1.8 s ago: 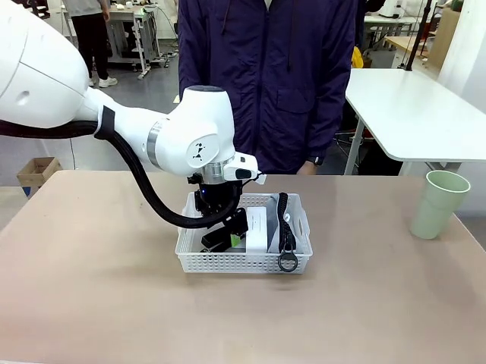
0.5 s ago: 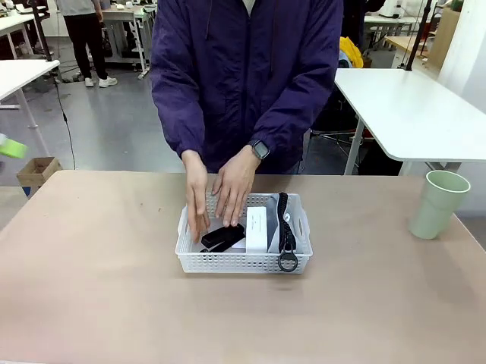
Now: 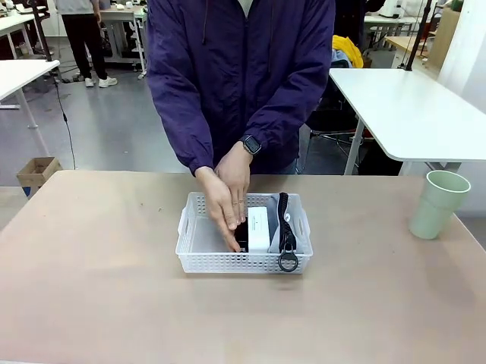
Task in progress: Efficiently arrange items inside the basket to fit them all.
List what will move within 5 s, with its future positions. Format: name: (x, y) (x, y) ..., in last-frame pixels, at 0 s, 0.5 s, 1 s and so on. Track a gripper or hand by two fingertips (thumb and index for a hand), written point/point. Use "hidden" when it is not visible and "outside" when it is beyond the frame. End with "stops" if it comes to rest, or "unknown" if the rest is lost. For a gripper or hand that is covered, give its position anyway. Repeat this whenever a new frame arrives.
hand on the left: (233, 228)/(239, 251) (210, 195)/(219, 218) (210, 180)/(209, 196) outside outside outside (213, 180)/(210, 193) (211, 180)/(206, 193) (206, 180)/(201, 193) stops
hand on the right: (222, 205)/(233, 225) (222, 167)/(226, 189) (272, 177)/(274, 191) (280, 178)/(283, 191) (285, 178)/(288, 191) (294, 179)/(297, 192) (304, 180)/(306, 193) (305, 180)/(307, 193) (300, 180)/(302, 193) (295, 179)/(298, 192) (293, 178)/(296, 191)
robot's right gripper: outside outside outside outside outside outside outside outside (472, 224)/(467, 240) (454, 225)/(451, 241) (438, 219)/(436, 237)

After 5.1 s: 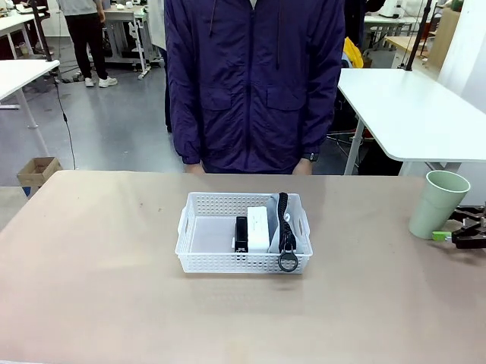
light green cup: (439, 205) (438, 205) (437, 204) (437, 204) (446, 201) (459, 198) (465, 222) (463, 221) (387, 202) (278, 177) (228, 169)
robot's right gripper: (436, 218)/(434, 235) (426, 209)/(424, 225) (428, 205)/(427, 221) (422, 210)/(421, 213) (424, 207)/(424, 212) (447, 205)/(449, 215) (452, 227)/(469, 246) (451, 226)/(467, 244) (396, 215)/(409, 231) (276, 192)/(254, 185) (246, 189)/(212, 180)

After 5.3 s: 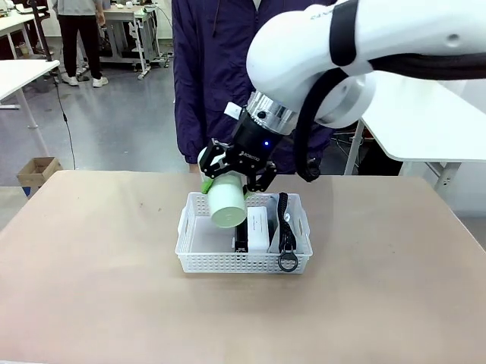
light green cup: (223, 188) (222, 186) (220, 200) (217, 214) (215, 222) (213, 224) (212, 224) (211, 224) (211, 224) (215, 224) (219, 224)
robot's right gripper: (237, 202)/(204, 191) (236, 201)/(204, 190) (229, 209)/(198, 194) (229, 225)/(199, 214) (226, 237)/(196, 228) (227, 239)/(197, 231) (227, 240)/(195, 231) (228, 237)/(193, 228) (236, 214)/(200, 200) (313, 198)/(290, 167) (410, 207)/(418, 166)

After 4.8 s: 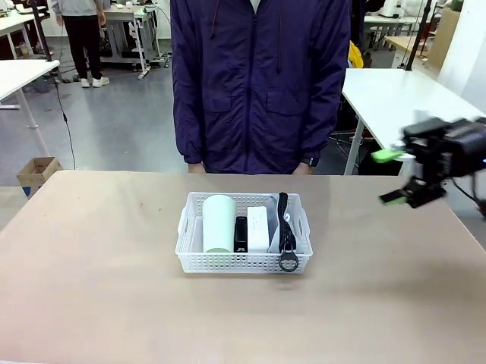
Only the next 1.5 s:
robot's right gripper: (381, 201)/(377, 160) (427, 209)/(440, 170) stops

